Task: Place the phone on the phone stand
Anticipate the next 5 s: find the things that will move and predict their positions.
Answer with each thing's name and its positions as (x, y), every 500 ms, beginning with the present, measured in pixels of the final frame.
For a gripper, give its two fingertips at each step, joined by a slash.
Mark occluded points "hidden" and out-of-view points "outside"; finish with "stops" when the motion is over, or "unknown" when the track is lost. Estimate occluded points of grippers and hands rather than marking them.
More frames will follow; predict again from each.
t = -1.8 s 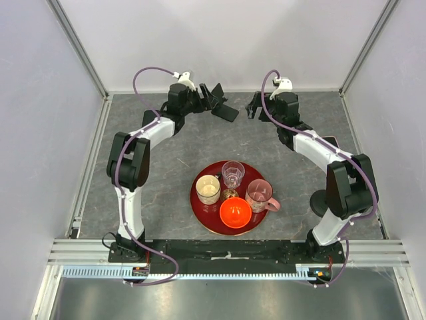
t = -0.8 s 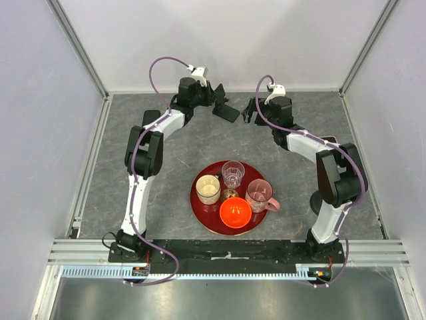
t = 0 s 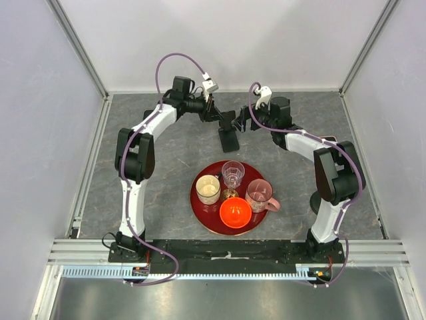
black folding phone stand: (228, 132) (224, 133) (219, 137) (214, 141) (210, 141) (207, 141) stops
robot's left gripper: (223, 118)/(224, 119) (224, 122)/(224, 124) (223, 128)/(224, 129) (210, 126)/(210, 128) (204, 125)/(204, 126) (204, 123)/(206, 130) (192, 101)/(199, 114) (141, 85)/(160, 85) (144, 113)/(162, 114) (141, 121)/(159, 122) (143, 124)/(158, 124)

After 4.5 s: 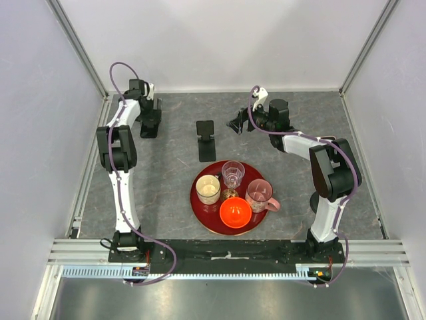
black phone: (150, 124) (149, 125) (150, 125) (164, 125) (178, 125) (189, 126) (197, 131) (199, 133) (206, 131) (242, 115) (236, 113)
robot's left gripper: (141, 121)/(158, 122) (144, 124)/(158, 124) (145, 125)/(159, 124) (142, 126)/(157, 122) (153, 123)/(167, 119) (182, 123)/(197, 126) (192, 126)/(205, 131) (195, 128)/(209, 134) (194, 127)/(209, 134) (196, 116)/(211, 125) (212, 127)/(217, 136)
robot's right gripper: (228, 124)/(241, 116) (228, 124)/(241, 116) (228, 123)/(241, 115) (227, 121)/(241, 114) (227, 94)/(243, 95) (212, 108)/(228, 110) (212, 107)/(223, 109) (201, 121)/(208, 123) (204, 122)/(205, 122) (254, 107)/(255, 107) (248, 103)/(248, 102)

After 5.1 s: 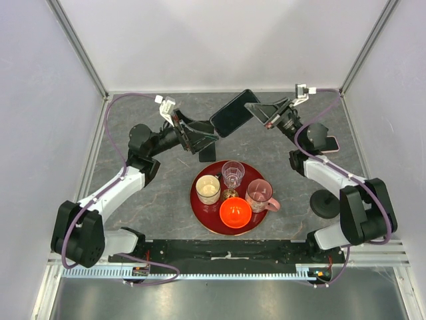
black phone: (235, 113) (227, 125) (222, 129) (218, 141) (218, 150) (219, 154) (219, 155) (216, 145) (212, 133) (208, 121) (205, 122)
robot's left gripper: (212, 127)/(217, 136) (214, 129)/(216, 133) (213, 131)/(213, 131) (208, 137)/(208, 138) (209, 145)/(209, 146) (212, 150)/(212, 151) (210, 149)/(210, 150) (174, 109)/(187, 117) (186, 113)/(193, 115) (191, 114)/(195, 120) (193, 117)/(194, 122)
robot's right gripper: (246, 104)/(246, 104) (238, 115)/(238, 115) (229, 109)/(232, 105) (234, 131)/(244, 116) (226, 156)/(229, 138) (227, 156)/(227, 149) (223, 157)/(223, 155) (220, 138)/(221, 137) (225, 123)/(227, 122) (216, 118)/(217, 117) (202, 127)/(202, 126)

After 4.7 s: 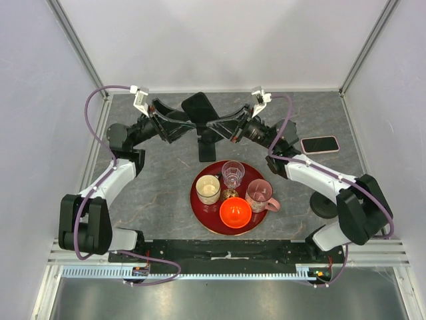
black phone: (203, 117) (206, 127) (209, 136) (213, 144) (216, 150) (218, 153) (221, 130) (212, 128) (206, 128) stops
robot's left gripper: (193, 115)/(195, 124) (193, 121)/(193, 121) (204, 134)/(204, 134) (212, 147)/(212, 147) (215, 152)/(215, 152) (215, 152)/(215, 153) (164, 107)/(178, 113) (160, 107)/(171, 108) stops
robot's right gripper: (208, 123)/(208, 122) (199, 128)/(200, 126) (203, 142)/(210, 124) (220, 145)/(225, 130) (219, 146)/(221, 135) (219, 144)/(219, 144) (222, 121)/(222, 120) (208, 121)/(208, 120) (206, 121)/(206, 120) stops

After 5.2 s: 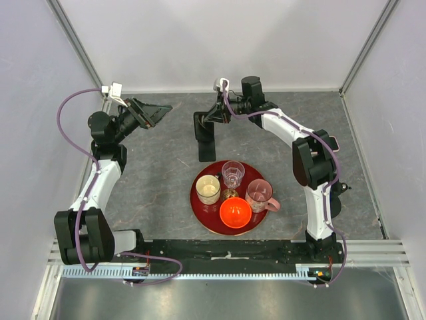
robot's left gripper: (164, 107)/(170, 106) (164, 106)/(170, 106) (165, 106)/(171, 106) (165, 106)/(171, 106) (165, 107)/(171, 106) (167, 108)/(172, 107) (178, 112)/(182, 112) (188, 115)/(192, 116) (191, 116)/(194, 117) stops
robot's right gripper: (205, 119)/(205, 117) (207, 118)/(207, 117) (206, 118)/(207, 117) (205, 120)/(207, 111) (205, 123)/(211, 108) (218, 113)/(228, 99) (265, 118)/(288, 117) (319, 146)/(345, 159) (330, 165)/(348, 175) (324, 174)/(344, 185) (332, 172)/(337, 174)

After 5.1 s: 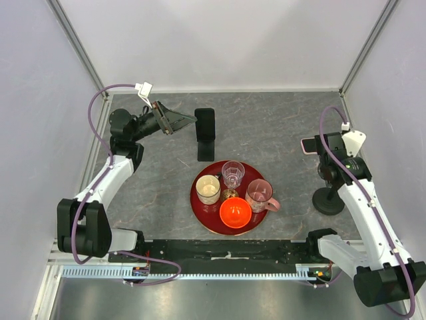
black round-base clamp stand: (331, 193) (294, 164) (254, 147) (245, 142) (245, 141) (245, 141) (245, 141) (248, 142) (254, 143) (256, 144) (257, 145)
robot's left gripper: (193, 117)/(196, 118) (194, 118)/(197, 118) (195, 119)/(198, 119) (195, 119)/(198, 119) (195, 119)/(198, 119) (196, 119)/(199, 119) (196, 120)/(199, 120) (196, 120)/(199, 120) (197, 121)/(200, 121) (200, 122)/(202, 122) (201, 123)/(203, 123)
robot's right gripper: (332, 170)/(335, 171) (300, 148)/(303, 148) (253, 129)/(254, 127) (240, 137)/(247, 125) (244, 127)/(267, 121) (251, 133)/(269, 136) (252, 135)/(262, 136) (253, 131)/(258, 131) (263, 130)/(263, 130) (262, 130)/(278, 129) (297, 117)/(321, 126)

